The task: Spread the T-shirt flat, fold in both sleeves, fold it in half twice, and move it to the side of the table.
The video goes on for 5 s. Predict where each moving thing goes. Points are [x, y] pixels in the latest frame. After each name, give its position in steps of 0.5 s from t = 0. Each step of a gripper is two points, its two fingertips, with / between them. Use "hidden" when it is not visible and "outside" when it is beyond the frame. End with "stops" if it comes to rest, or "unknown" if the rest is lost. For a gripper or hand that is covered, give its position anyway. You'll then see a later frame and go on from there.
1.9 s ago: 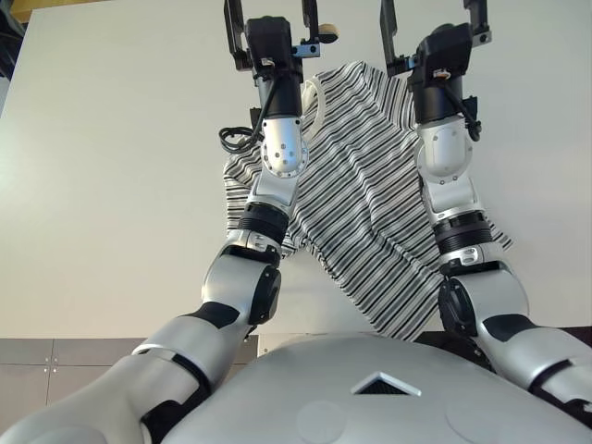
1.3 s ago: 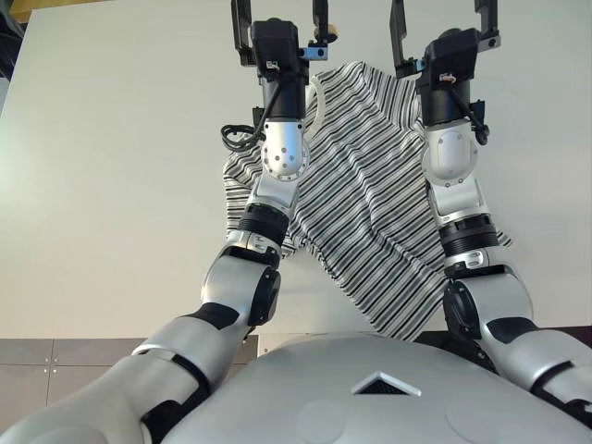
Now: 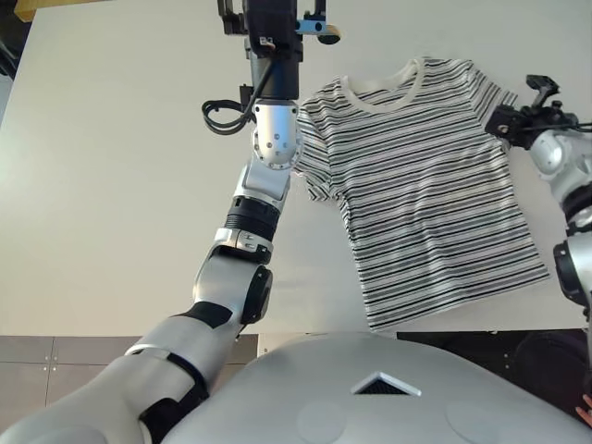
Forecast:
black and white striped T-shirt: [423, 182] [426, 182] [368, 175] [339, 167] [345, 181] [351, 194] [353, 200] stops
left gripper: outside [339, 95]/[348, 139] [288, 106]/[279, 143] [234, 5]/[245, 53] [213, 22]/[228, 68] [192, 39]/[211, 83] [213, 76]/[218, 117] [241, 112]/[231, 145] [237, 123]/[232, 140] [254, 116]/[252, 131] [275, 104]/[277, 120]
right gripper: [493, 117]/[527, 80] [486, 27]/[539, 0] [427, 82]/[465, 34] [376, 179]/[390, 135] [380, 174]/[413, 119] [384, 169]/[435, 103] [407, 138]/[469, 74] [426, 110]/[493, 53] [424, 115]/[489, 60] [429, 113]/[493, 61] [436, 110]/[499, 60]

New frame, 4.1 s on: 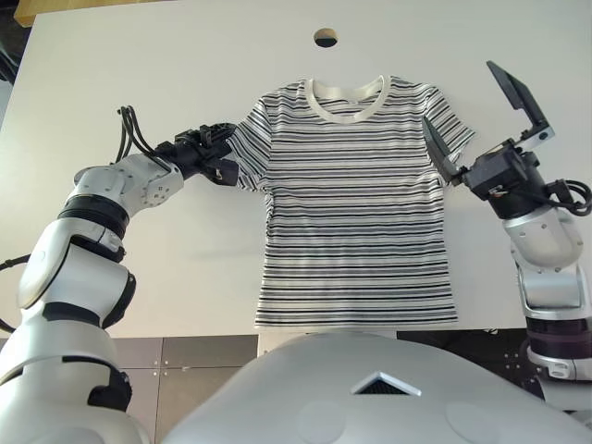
left gripper: [237, 126]/[232, 140] [258, 114]/[257, 129] [279, 102]/[282, 118] [301, 90]/[306, 107] [232, 0]/[269, 20] [234, 3]/[270, 29] [241, 9]/[275, 39] [250, 10]/[283, 40] [248, 7]/[281, 38] [248, 15]/[281, 44] [237, 32]/[267, 61]
right gripper: [424, 116]/[488, 61] [430, 113]/[495, 60] [437, 109]/[501, 60] [444, 106]/[507, 59] [495, 125]/[515, 82] [477, 132]/[488, 93] [465, 136]/[467, 107] [471, 129]/[474, 119] [468, 118]/[470, 109] [424, 116]/[426, 107] [399, 120]/[411, 99]

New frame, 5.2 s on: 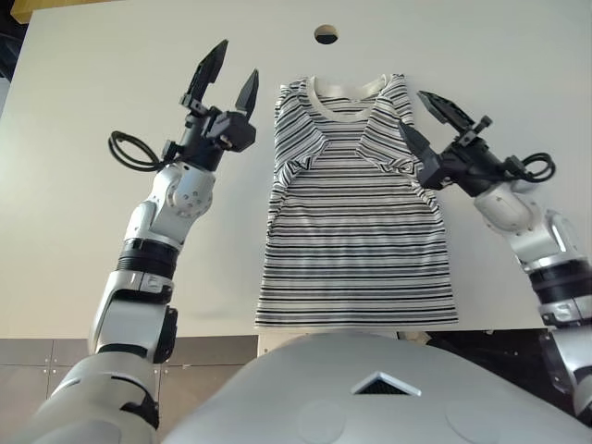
black and white striped T-shirt: [352, 204] [352, 204] [352, 205] [351, 206] [351, 193] [352, 164] [350, 127] [348, 134] [357, 150] [366, 166] [350, 216]
left gripper: [227, 39]/[256, 68] [252, 206]/[256, 234] [276, 287]/[265, 313] [283, 297]/[275, 310] [283, 263]/[278, 270] [279, 168]/[278, 176] [267, 62]/[272, 70] [262, 55]/[275, 79] [224, 37]/[249, 55] [187, 20]/[224, 31] [173, 28]/[210, 33]
right gripper: [400, 121]/[418, 92] [434, 248]/[430, 220] [435, 304]/[421, 278] [423, 311]/[415, 297] [433, 280]/[429, 273] [435, 186]/[434, 178] [423, 76]/[427, 68] [409, 78]/[429, 45] [413, 154]/[422, 127] [418, 230]/[415, 208] [329, 284]/[321, 261]

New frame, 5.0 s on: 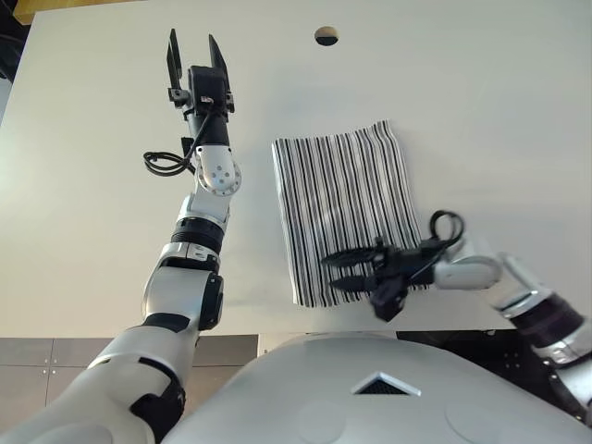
black and white striped T-shirt: [350, 216] [350, 216] [361, 210] [361, 210] [361, 210] [362, 207] [362, 205] [360, 218] [356, 171] [356, 161] [356, 157]
left gripper: [173, 28]/[210, 33] [172, 29]/[210, 41] [180, 39]/[216, 60] [253, 153]/[264, 181] [312, 245]/[302, 276] [313, 246]/[303, 266] [313, 247]/[305, 257] [312, 260]/[303, 268] [302, 145]/[300, 156] [282, 104]/[293, 124] [232, 71]/[255, 89]
right gripper: [329, 284]/[321, 261] [343, 161]/[345, 133] [369, 164]/[375, 139] [397, 227]/[397, 197] [420, 276]/[414, 244] [419, 269]/[411, 246] [418, 262]/[409, 249] [417, 266]/[409, 256] [410, 167]/[407, 154] [408, 140]/[425, 115] [365, 136]/[386, 107]

